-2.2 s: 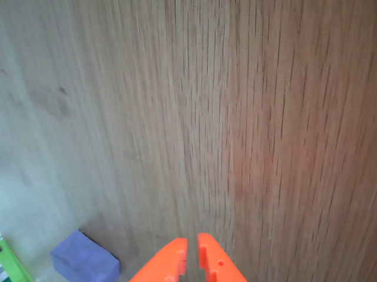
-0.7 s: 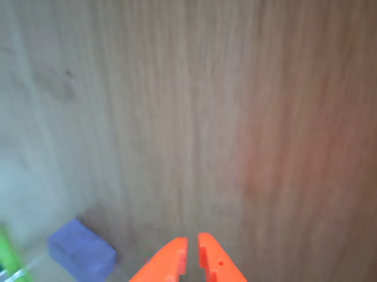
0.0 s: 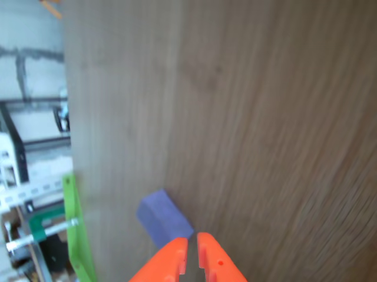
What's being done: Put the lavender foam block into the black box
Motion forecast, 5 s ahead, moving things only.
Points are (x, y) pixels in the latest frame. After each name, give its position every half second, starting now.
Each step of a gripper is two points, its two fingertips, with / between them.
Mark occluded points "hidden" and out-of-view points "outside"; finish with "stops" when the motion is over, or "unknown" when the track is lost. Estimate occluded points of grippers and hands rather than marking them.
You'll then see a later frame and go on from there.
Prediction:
lavender foam block: (165, 221) (163, 223) (160, 225) (148, 222) (123, 207) (84, 178) (92, 145) (131, 111) (170, 76) (194, 91) (195, 123)

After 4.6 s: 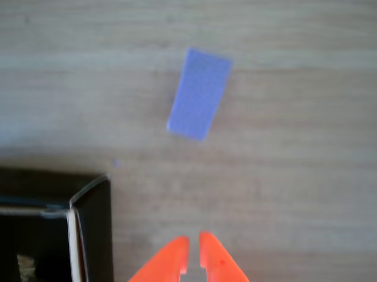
lavender foam block: (199, 94) (194, 131) (190, 152) (187, 163) (184, 174) (184, 179) (182, 182) (173, 187) (166, 190) (160, 192) (151, 198)
orange gripper: (185, 237)/(203, 232) (184, 238)/(202, 234) (183, 239)/(201, 234) (183, 239)/(201, 234) (183, 239)/(201, 234) (153, 236)/(201, 234) (115, 234)/(200, 234) (93, 236)/(200, 234) (78, 238)/(200, 234) (71, 238)/(200, 233) (72, 239)/(200, 234)

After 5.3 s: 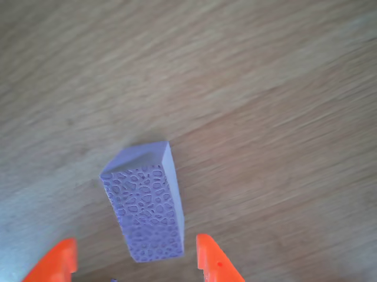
lavender foam block: (146, 201) (140, 211) (151, 218) (162, 224) (173, 230) (174, 227) (169, 201) (159, 159) (153, 134) hidden hidden
orange gripper: (72, 239)/(200, 234) (70, 239)/(201, 234) (91, 240)/(204, 235) (112, 242)/(207, 235) (133, 243)/(210, 236) (135, 241)/(212, 233) (124, 238)/(210, 231) (105, 235)/(207, 229) (108, 232)/(204, 228) (143, 232)/(204, 227) (178, 231)/(203, 226)

